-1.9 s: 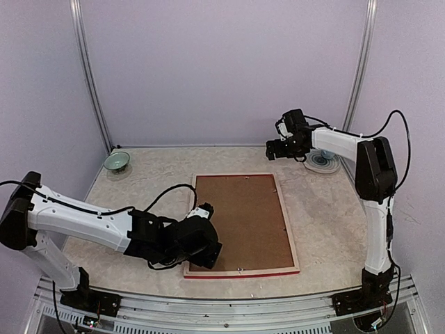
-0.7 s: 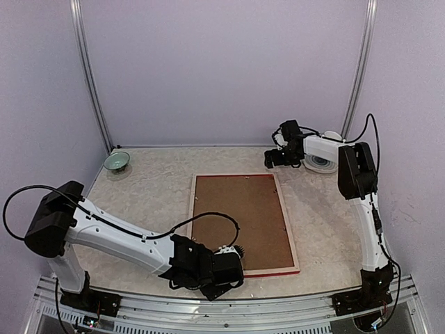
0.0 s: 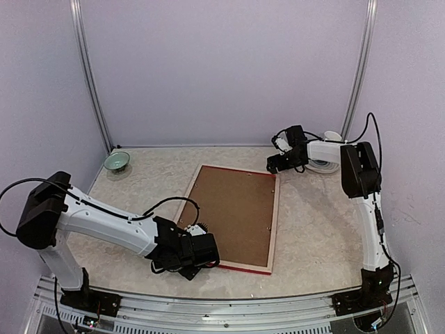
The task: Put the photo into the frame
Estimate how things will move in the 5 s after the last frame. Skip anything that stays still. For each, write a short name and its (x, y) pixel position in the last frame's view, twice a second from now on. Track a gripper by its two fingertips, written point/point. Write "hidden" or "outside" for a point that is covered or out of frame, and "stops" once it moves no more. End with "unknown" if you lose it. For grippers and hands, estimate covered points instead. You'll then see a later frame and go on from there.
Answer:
red picture frame with cat photo: (229, 209) (225, 206) (225, 201) (228, 198) (228, 195) (226, 196) (225, 200) stops
robot's left gripper: (168, 244)/(193, 264) (147, 233)/(172, 249) (143, 227)/(169, 240) (142, 225)/(169, 232) (145, 221)/(172, 227) (144, 219)/(170, 222) (137, 217)/(163, 218) (144, 200)/(170, 196) (151, 206)/(176, 203) stops
robot's right gripper: (268, 170)/(285, 164) (276, 182)/(292, 177) (275, 177)/(292, 174) (267, 171)/(280, 169) (269, 177)/(281, 177) (276, 194)/(290, 195) (276, 213)/(292, 213) (275, 193)/(292, 192) (278, 196)/(293, 195) (279, 199)/(292, 197) (279, 202)/(290, 199)

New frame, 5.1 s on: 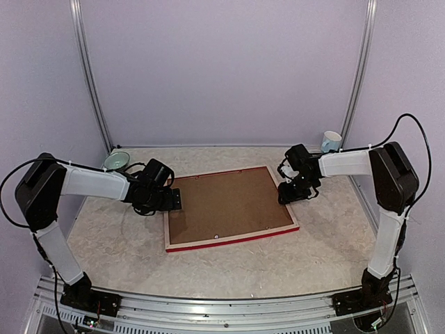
robot's left gripper: (154, 207)/(179, 203) (155, 207)/(180, 203) (155, 208)/(180, 204) (156, 208)/(181, 205) (156, 208)/(181, 205) (156, 209)/(181, 205) (156, 209)/(181, 205) (155, 209)/(180, 206) (150, 208)/(171, 205) (152, 212)/(170, 210) (152, 208)/(170, 205)
robot's right gripper: (280, 202)/(290, 199) (281, 201)/(288, 199) (278, 202)/(288, 199) (279, 203)/(287, 200) (282, 201)/(287, 200) (281, 201)/(287, 200) (275, 182)/(298, 178) (275, 180)/(296, 179) (274, 183)/(295, 183) (274, 185)/(295, 184) (274, 187)/(295, 186)

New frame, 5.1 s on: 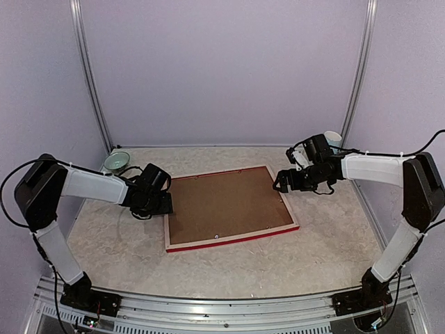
robot's left gripper: (152, 209)/(170, 206) (154, 210)/(170, 207) (153, 200)/(169, 197) (153, 208)/(169, 206) (155, 210)/(169, 208) (156, 210)/(169, 209) (157, 211)/(170, 210) (163, 210)/(168, 209) (159, 209)/(168, 208) (154, 207)/(169, 205) (158, 208)/(170, 207)

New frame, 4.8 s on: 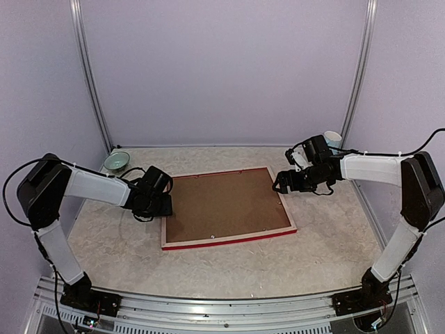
red picture frame with cat photo: (223, 202) (223, 202) (223, 202) (223, 202) (223, 202) (223, 202) (223, 202) (223, 201) (217, 202) (209, 197) (204, 195)
robot's left gripper: (156, 210)/(170, 208) (160, 208)/(169, 206) (162, 207)/(167, 206) (149, 196)/(175, 193) (182, 189)/(209, 200) (217, 214)/(235, 235) (223, 228)/(235, 246) (226, 234)/(231, 243) (228, 238)/(230, 243) (228, 221)/(231, 224) (226, 213)/(229, 216)
robot's right gripper: (274, 188)/(294, 187) (274, 188)/(294, 187) (274, 188)/(294, 187) (273, 188)/(294, 187) (274, 191)/(295, 190) (278, 190)/(298, 190) (279, 190)/(299, 191) (279, 190)/(298, 192) (280, 184)/(299, 186) (287, 157)/(305, 156) (286, 171)/(302, 179)

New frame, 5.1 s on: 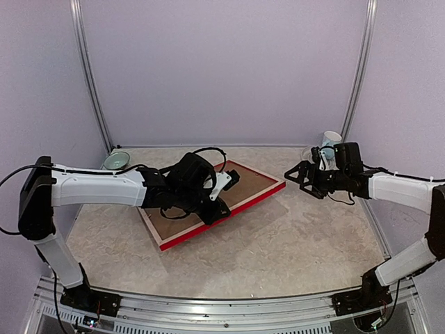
red picture frame with cat photo: (203, 194) (202, 195) (203, 196) (204, 200) (205, 201) (206, 201) (206, 200) (207, 192) (207, 171) (202, 154) (195, 162)
robot's left gripper: (226, 211)/(229, 214) (225, 212)/(228, 215) (226, 213)/(229, 216) (228, 220)/(231, 223) (224, 202)/(245, 225) (225, 213)/(236, 233) (223, 220)/(226, 226) (220, 206)/(224, 213) (230, 154)/(236, 159) (201, 122)/(208, 123) (173, 132)/(179, 130)
robot's right gripper: (286, 175)/(300, 186) (280, 175)/(287, 191) (278, 177)/(280, 192) (277, 185)/(277, 191) (277, 188)/(278, 192) (278, 187)/(279, 192) (278, 185)/(278, 192) (281, 169)/(287, 188) (301, 151)/(314, 165) (303, 157)/(316, 171) (299, 162)/(313, 176)

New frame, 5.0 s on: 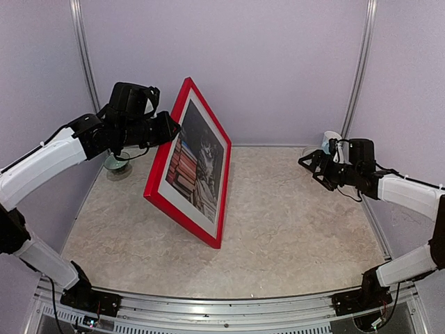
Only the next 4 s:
red picture frame with cat photo: (195, 161) (203, 182) (215, 191) (230, 197) (237, 201) (240, 206) stops
robot's left gripper: (174, 131)/(180, 128) (168, 156)/(173, 153) (174, 175)/(177, 171) (189, 182)/(193, 179) (199, 188)/(202, 184) (196, 208)/(204, 201) (189, 211)/(203, 202) (176, 196)/(196, 185) (158, 171)/(183, 162)
robot's right gripper: (300, 161)/(314, 175) (292, 172)/(305, 186) (285, 185)/(296, 200) (281, 191)/(292, 205) (276, 194)/(287, 207) (275, 194)/(287, 207) (275, 195)/(286, 208) (274, 196)/(287, 209) (287, 176)/(307, 181)

